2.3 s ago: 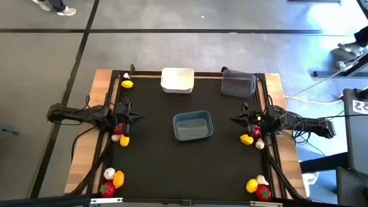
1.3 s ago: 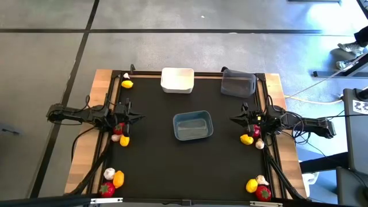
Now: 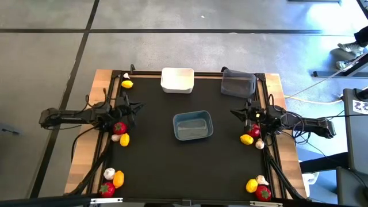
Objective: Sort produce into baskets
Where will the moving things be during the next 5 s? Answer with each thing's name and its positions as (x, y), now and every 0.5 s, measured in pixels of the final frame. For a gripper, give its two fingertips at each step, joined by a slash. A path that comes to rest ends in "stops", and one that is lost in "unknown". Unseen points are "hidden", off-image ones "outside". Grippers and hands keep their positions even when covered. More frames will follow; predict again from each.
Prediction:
left gripper: (144, 103)/(144, 105) (141, 96)/(143, 99) (138, 90)/(141, 93) (135, 83)/(140, 88) (132, 76)/(140, 83) (130, 73)/(139, 81) (129, 77)/(136, 85) (127, 79)/(133, 88) (125, 80)/(130, 89) (125, 81)/(129, 89) (130, 78)/(134, 86)
right gripper: (230, 112)/(231, 110) (231, 108)/(231, 107) (232, 105)/(232, 103) (232, 102)/(233, 101) (232, 103)/(232, 101) stops

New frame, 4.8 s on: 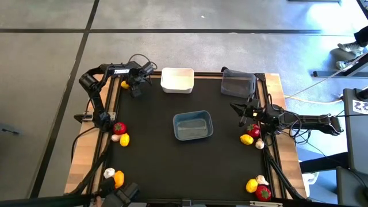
yellow lemon: (126, 85) (139, 77) (152, 70) (160, 65) (166, 64) (170, 71) (173, 74) (173, 74) (172, 75) hidden hidden
left gripper: (125, 81)/(129, 89) (138, 73)/(142, 81) (151, 66)/(156, 74) (159, 61)/(164, 68) (165, 60)/(170, 68) (170, 67)/(174, 75) (173, 70)/(175, 78) (173, 70)/(175, 78) (171, 70)/(175, 81) (171, 68)/(174, 79) (172, 77)/(174, 87)

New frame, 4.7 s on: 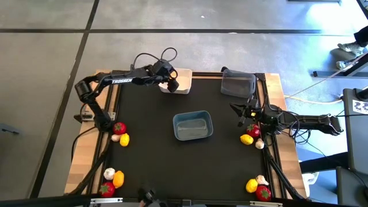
left gripper: (170, 67)/(174, 78) (174, 83)/(174, 93) (179, 112)/(177, 122) (182, 117)/(179, 128) stops
right gripper: (229, 104)/(229, 103) (228, 105)/(229, 104) (228, 109)/(228, 108) (232, 110)/(232, 108) (236, 113)/(236, 112) (243, 123)/(243, 120) (250, 129)/(248, 123) (253, 131)/(250, 122) (255, 132)/(252, 122) stops

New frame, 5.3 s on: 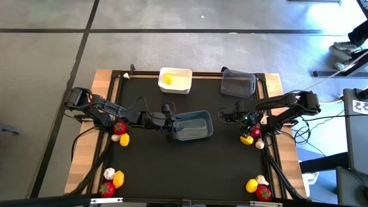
red tomato: (254, 131) (254, 131) (254, 131) (254, 130) (255, 130) (256, 129) (252, 125) (245, 117) (236, 99) (232, 79) (229, 75)
right gripper: (258, 134)/(253, 124) (258, 134)/(253, 124) (258, 134)/(253, 124) (258, 134)/(253, 124) (258, 134)/(254, 124) (258, 135)/(254, 124) (253, 130)/(250, 119) (246, 122)/(245, 111) (235, 104)/(238, 94) (228, 83)/(235, 74) (226, 79)/(232, 70)

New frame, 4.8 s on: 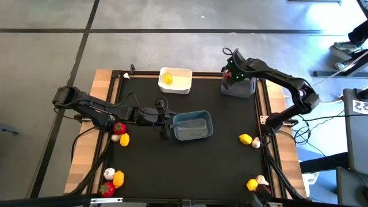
red tomato: (229, 74) (229, 76) (228, 79) stops
right gripper: (226, 78)/(232, 69) (225, 81)/(232, 72) (224, 84)/(231, 73) (224, 85)/(233, 73) (230, 87)/(237, 76) (235, 97)/(240, 85) (240, 120)/(240, 107) (248, 139)/(243, 127) (250, 144)/(244, 133) (252, 147)/(247, 138) (244, 141)/(240, 132)

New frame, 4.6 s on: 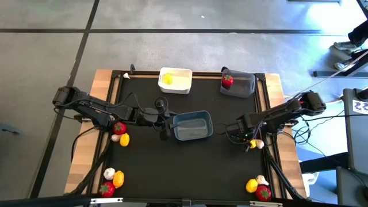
yellow lemon: (251, 143) hidden hidden hidden (196, 120) (189, 121) (186, 122) (186, 120) (185, 116) (181, 103) (173, 87)
left gripper: (179, 114)/(178, 125) (179, 114)/(178, 125) (180, 113)/(179, 125) (181, 114)/(180, 126) (183, 116)/(183, 127) (185, 117)/(186, 128) (185, 120)/(186, 130) (186, 118)/(186, 125) (186, 114)/(186, 119) (181, 101)/(182, 106) (172, 84)/(174, 91)
right gripper: (252, 148)/(248, 139) (242, 140)/(238, 131) (231, 131)/(228, 123) (216, 126)/(215, 117) (195, 124)/(195, 116) (189, 125)/(187, 117) (186, 127)/(185, 118) (203, 127)/(201, 117) (218, 129)/(215, 117) (228, 136)/(225, 124) (231, 136)/(226, 125)

